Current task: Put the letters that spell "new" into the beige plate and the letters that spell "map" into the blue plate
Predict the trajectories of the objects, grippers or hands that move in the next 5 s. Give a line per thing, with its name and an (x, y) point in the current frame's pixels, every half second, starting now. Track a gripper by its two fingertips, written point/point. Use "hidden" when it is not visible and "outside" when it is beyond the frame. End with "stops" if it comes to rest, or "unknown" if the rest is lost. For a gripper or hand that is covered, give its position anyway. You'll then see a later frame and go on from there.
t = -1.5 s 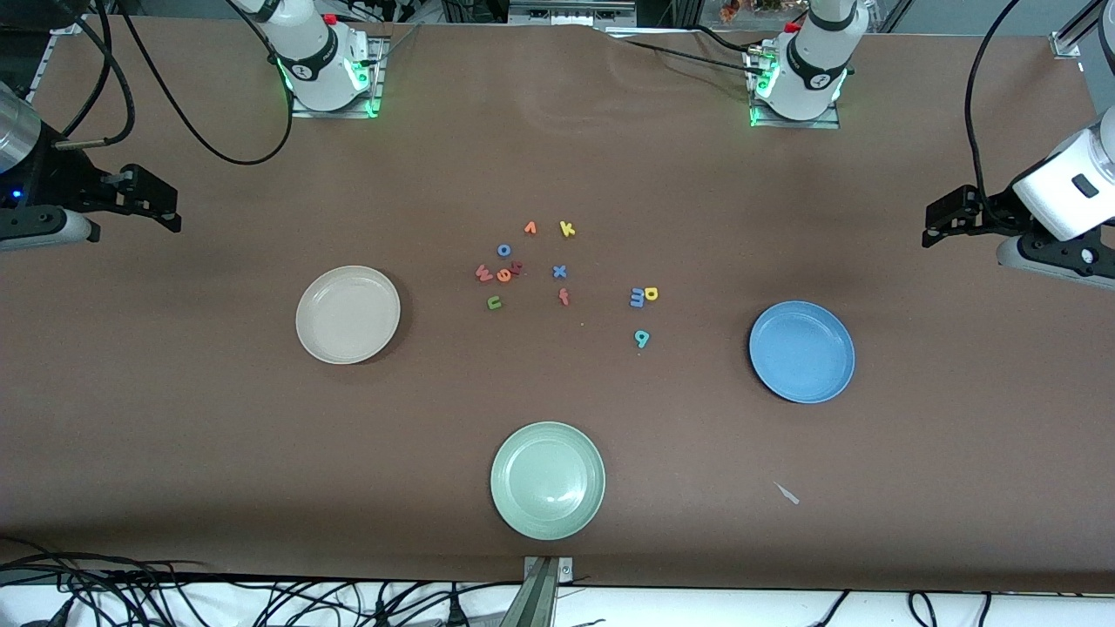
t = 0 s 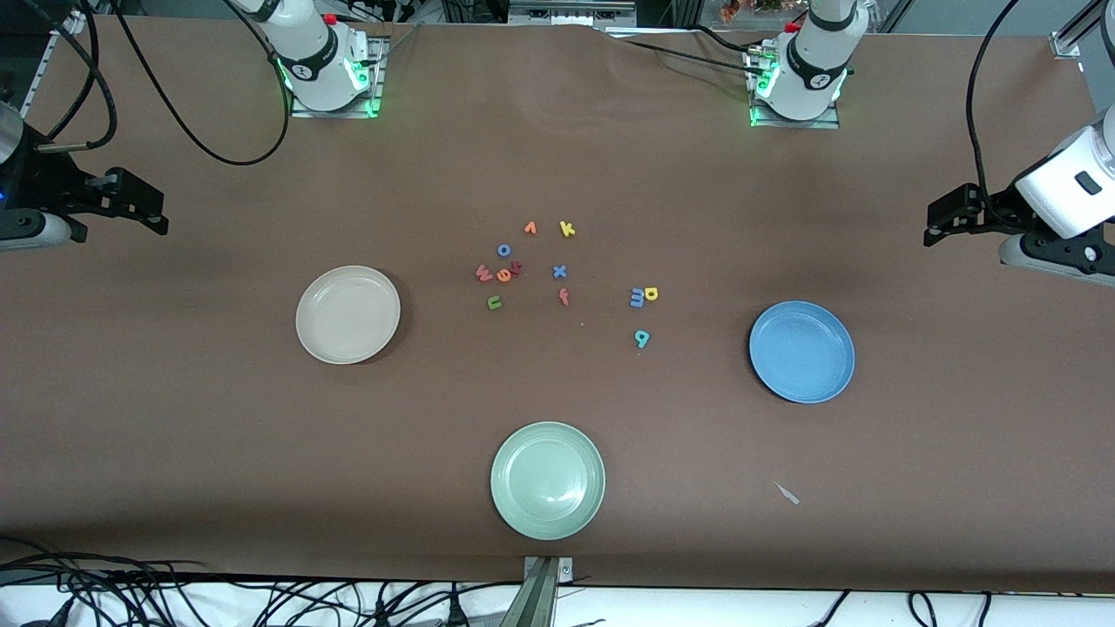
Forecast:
robot's left gripper: (928, 239)/(997, 255) (928, 239)/(997, 255) (928, 239)/(997, 255) (928, 239)/(997, 255) (928, 239)/(997, 255) (928, 239)/(997, 255) (928, 239)/(997, 255) (930, 240)/(999, 255) (932, 240)/(1001, 255) (927, 240)/(995, 255) (850, 239)/(912, 262)
robot's right gripper: (89, 235)/(163, 228) (90, 236)/(163, 230) (98, 231)/(170, 224) (108, 224)/(178, 217) (109, 223)/(179, 216) (109, 223)/(179, 216) (109, 223)/(179, 216) (109, 223)/(179, 216) (108, 223)/(178, 216) stops

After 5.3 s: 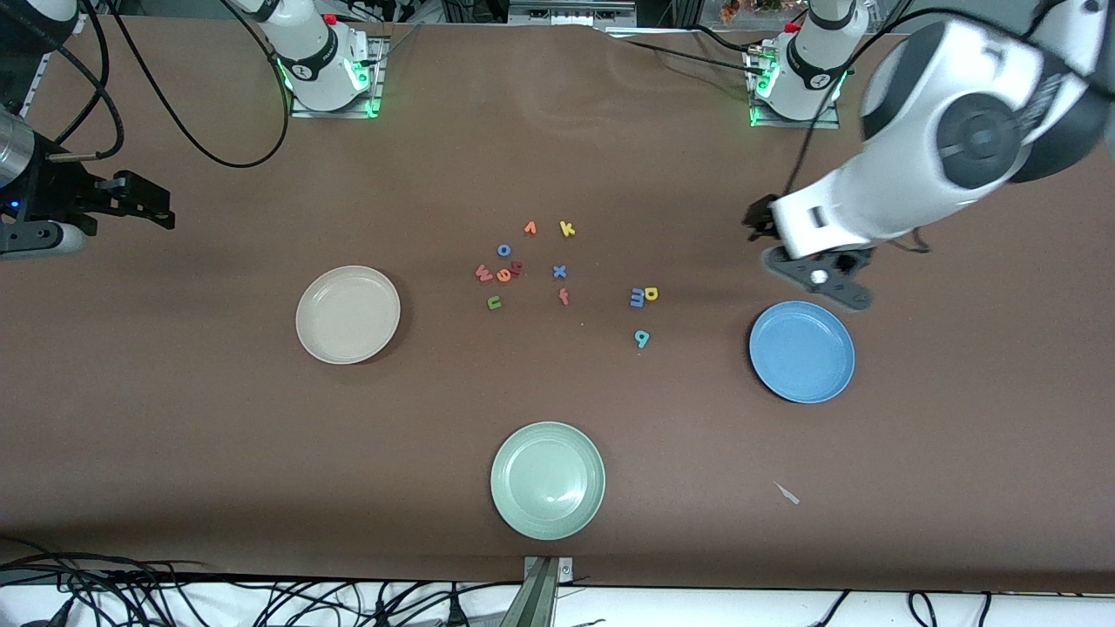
robot's left gripper: (757, 235)/(813, 263) (670, 276)/(715, 304) (631, 296)/(676, 314) (621, 304)/(662, 317) (617, 294)/(655, 306) (615, 297)/(645, 306) (622, 299)/(634, 303) (656, 297)/(669, 302) (760, 329)/(773, 337) (769, 338)/(780, 347) (764, 320)/(800, 349)
robot's right gripper: (100, 228)/(170, 222) (99, 227)/(169, 220) (128, 234)/(197, 223) (248, 283)/(312, 274) (373, 316)/(427, 316) (417, 316)/(466, 316) (442, 304)/(487, 309) (464, 309)/(506, 314) (482, 296)/(523, 297) (470, 304)/(511, 305) (478, 307)/(504, 307)

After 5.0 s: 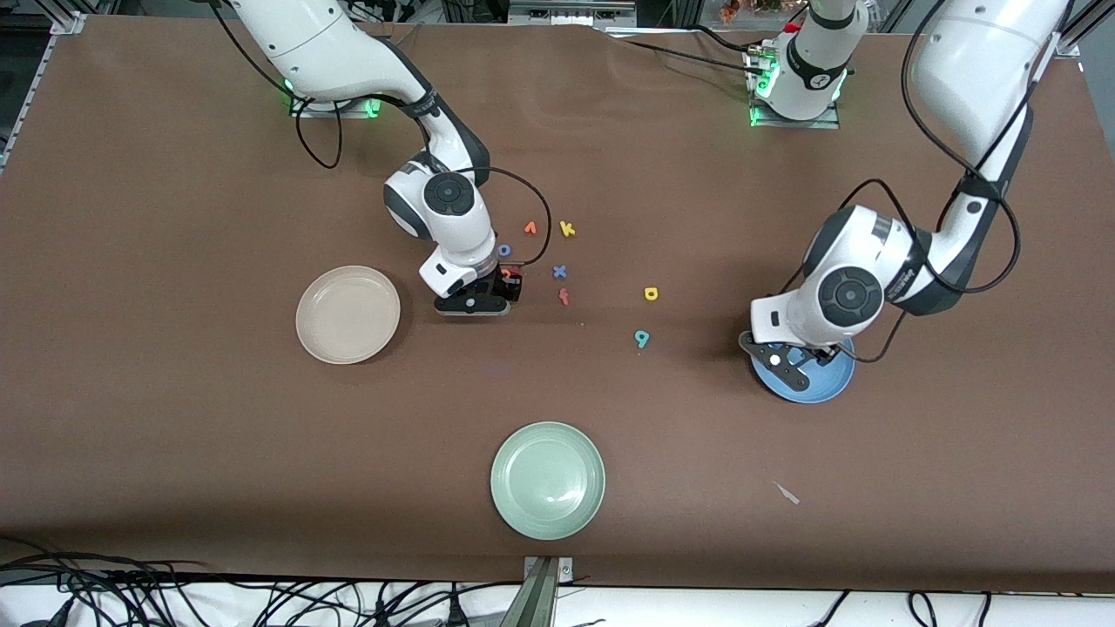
yellow letter a: (652, 293) hidden hidden hidden hidden hidden hidden hidden hidden hidden (828, 338)
robot's left gripper: (764, 320)/(800, 349) (696, 295)/(742, 312) (630, 291)/(673, 296) (635, 294)/(670, 297) (646, 299)/(659, 300) (693, 307)/(707, 310) (780, 331)/(792, 339) (797, 335)/(814, 352) (736, 322)/(776, 351) (640, 323)/(683, 346) (624, 329)/(664, 351)
robot's right gripper: (478, 306)/(504, 307) (483, 307)/(501, 307) (471, 308)/(486, 307) (380, 315)/(397, 313) (356, 305)/(384, 301) (414, 285)/(450, 290) (455, 266)/(488, 276) (459, 267)/(490, 280) (462, 272)/(492, 285) (469, 274)/(494, 285) (476, 277)/(492, 283)

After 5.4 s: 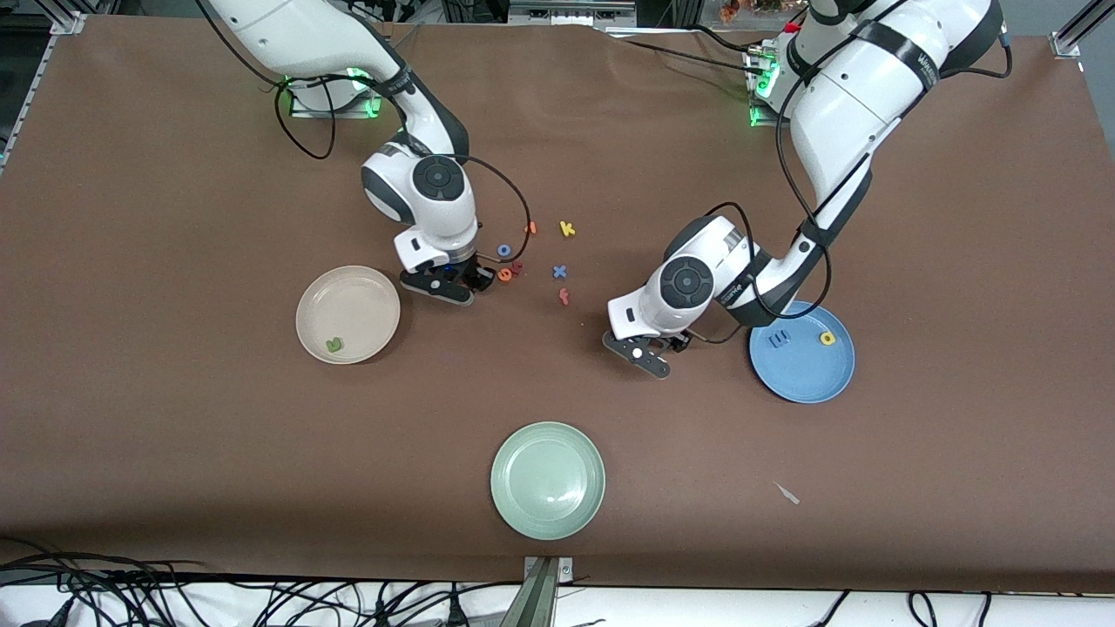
robot's left gripper: (626, 321)/(659, 341) (632, 327)/(653, 341) (640, 335)/(652, 343) (726, 344)/(738, 353) (795, 338)/(805, 349) (788, 329)/(814, 356) (815, 324)/(857, 361) (885, 307)/(940, 346) (927, 300)/(995, 334) (952, 254)/(1023, 267) (936, 235)/(1006, 239)
robot's right gripper: (455, 286)/(472, 292) (363, 302)/(383, 304) (345, 302)/(375, 305) (379, 293)/(411, 299) (450, 281)/(479, 290) (477, 285)/(505, 295) (488, 282)/(515, 293) (492, 280)/(518, 291) (496, 277)/(520, 287) (500, 280)/(513, 285) (427, 289)/(442, 293)

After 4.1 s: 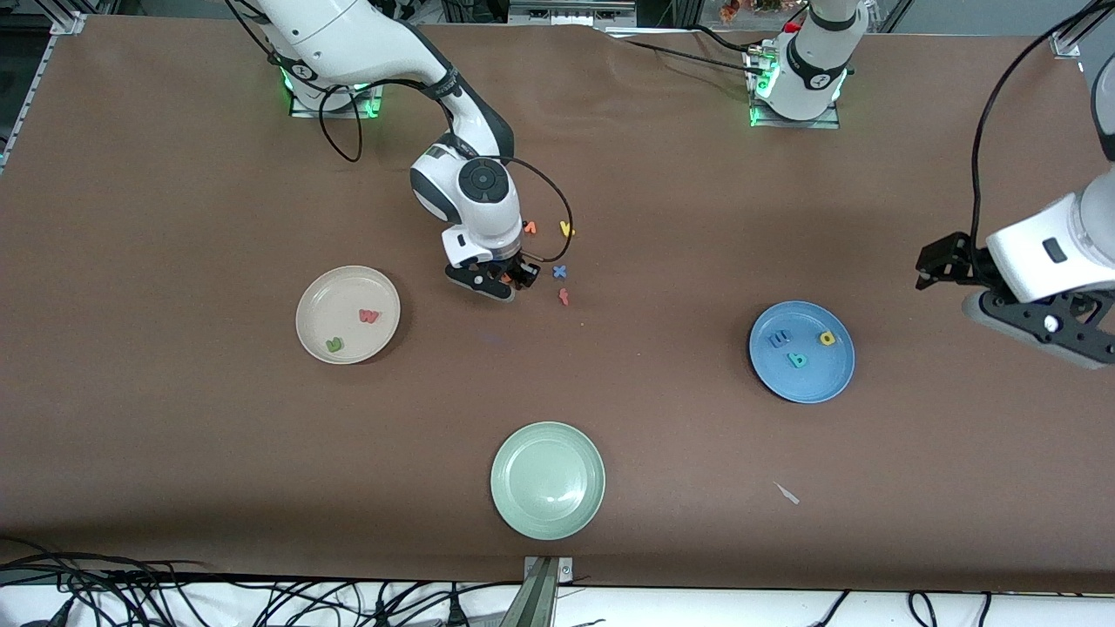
robot's left gripper: (923, 283)/(994, 313) (960, 246)/(1031, 252) (934, 236)/(1004, 241) (927, 238)/(997, 242) (922, 240)/(991, 243) (925, 240)/(993, 243) (1005, 234)/(1073, 240) (1005, 236)/(1072, 242) (992, 237)/(1058, 245) (981, 238)/(1048, 249) (944, 237)/(1012, 253)
robot's right gripper: (496, 277)/(518, 286) (494, 281)/(507, 285) (386, 293)/(401, 296) (301, 306)/(317, 307) (306, 302)/(332, 303) (288, 298)/(333, 299) (237, 284)/(298, 284) (179, 244)/(245, 241) (163, 246)/(229, 237) (185, 216)/(247, 208) (166, 209)/(230, 201)

